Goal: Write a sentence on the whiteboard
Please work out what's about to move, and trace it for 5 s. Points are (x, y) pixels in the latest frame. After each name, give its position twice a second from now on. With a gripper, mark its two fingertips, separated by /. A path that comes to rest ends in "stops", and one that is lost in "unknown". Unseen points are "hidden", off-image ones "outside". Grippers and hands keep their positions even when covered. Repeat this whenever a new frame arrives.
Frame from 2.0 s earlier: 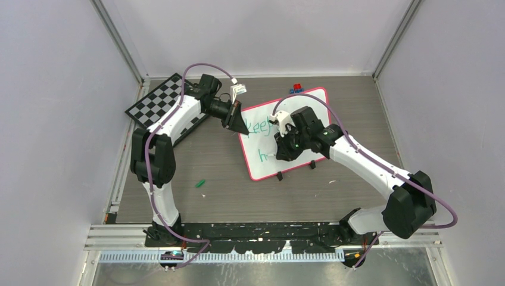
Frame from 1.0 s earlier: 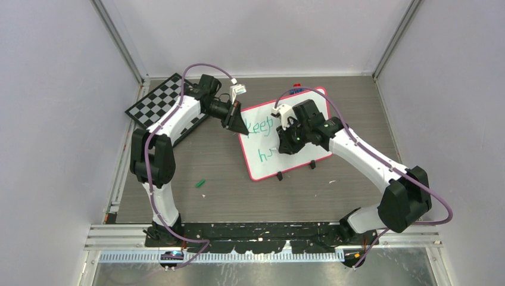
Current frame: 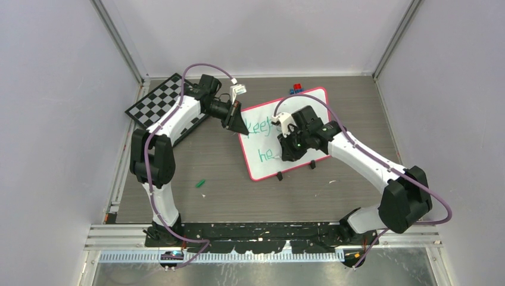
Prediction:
white marker pen: (282, 158) (283, 153) (282, 152) (282, 158) (285, 156) (284, 152) stops
robot's right gripper: (284, 158)/(285, 157) (286, 153)/(287, 152) (284, 152)/(286, 151) (285, 157)/(286, 156) (287, 156)/(289, 154) (287, 151)/(288, 150) (287, 154)/(289, 153) (289, 157)/(291, 155) (292, 152)/(293, 151) stops

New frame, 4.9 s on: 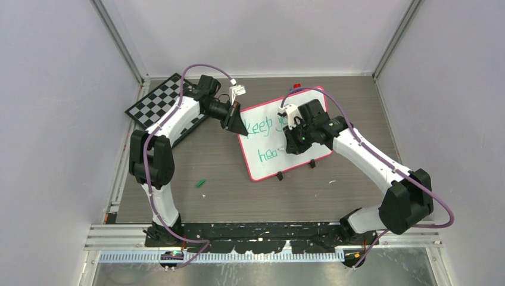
white marker pen: (286, 150) (286, 156) (290, 146) (290, 149) (291, 154) (297, 150) (301, 147) (301, 143) (301, 142) (301, 151) (301, 149)
robot's right gripper: (288, 151)/(290, 149) (289, 156)/(291, 155) (292, 143)/(294, 142) (292, 147)/(294, 145) (293, 155)/(295, 154) (295, 153)/(297, 152) (303, 148)/(305, 147) (303, 144)/(304, 143) (302, 142)/(304, 141) (303, 154)/(304, 153) (303, 149)/(305, 148)

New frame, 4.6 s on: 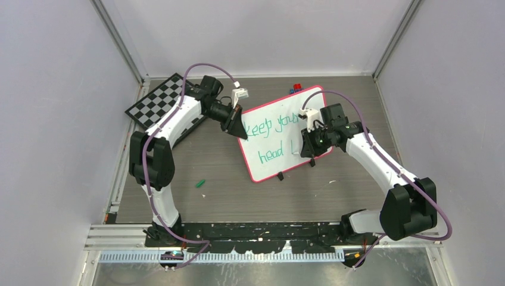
white marker pen: (301, 154) (301, 147) (303, 146) (304, 150) (304, 146) (305, 144) (305, 144) (305, 144) (305, 142) (307, 144) (311, 145)
robot's right gripper: (303, 155)/(305, 154) (303, 147)/(305, 146) (305, 147)/(307, 146) (306, 151)/(308, 150) (306, 146)/(308, 145) (308, 146)/(310, 145) (308, 151)/(310, 150) (307, 144)/(309, 143) (308, 143)/(309, 142) (309, 145)/(310, 144) (313, 146)/(314, 145)

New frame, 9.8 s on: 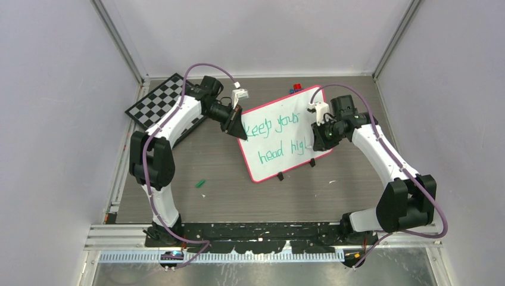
white marker pen: (313, 149) (314, 149) (315, 149) (317, 148) (318, 145) (318, 145) (316, 140) (312, 133) (308, 131) stops
robot's left gripper: (247, 138)/(247, 138) (247, 138)/(247, 138) (247, 138)/(247, 138) (247, 138)/(247, 138) (247, 138)/(247, 138) (247, 138)/(247, 138) (245, 135)/(249, 141) (201, 105)/(212, 114) (189, 172)/(199, 182) (190, 182)/(198, 193) (196, 182)/(202, 192)
robot's right gripper: (315, 149)/(317, 148) (316, 142)/(318, 141) (318, 144)/(320, 143) (318, 149)/(320, 147) (323, 147)/(324, 146) (321, 146)/(322, 145) (317, 144)/(318, 143) (315, 132)/(317, 131) (310, 133)/(312, 132) stops

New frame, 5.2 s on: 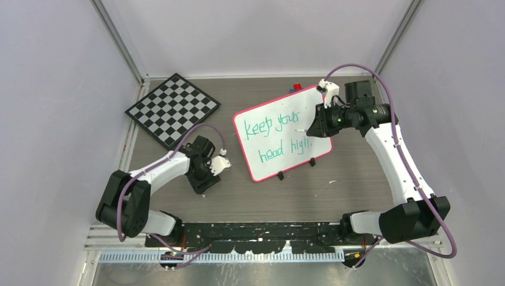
white marker pen: (306, 131) (306, 132) (302, 137) (288, 144) (275, 151) (271, 158) (270, 163) stops
green marker cap: hidden hidden hidden (227, 161) (244, 162) (248, 164) (248, 165) (248, 166) (249, 167) (253, 167) (256, 167)
robot's left gripper: (197, 182)/(202, 192) (197, 183)/(200, 189) (201, 185)/(201, 185) (223, 162)/(224, 163) (241, 163)/(241, 164) (244, 165)/(244, 166) (245, 166)/(245, 167) (244, 167)/(244, 168) (244, 169)/(244, 170) (247, 169)/(247, 169) (253, 168)/(253, 169)
robot's right gripper: (309, 133)/(310, 132) (309, 134)/(311, 133) (306, 135)/(308, 135) (290, 144)/(291, 144) (277, 153)/(278, 153) (273, 158)/(274, 158) (271, 164)/(272, 164) stops

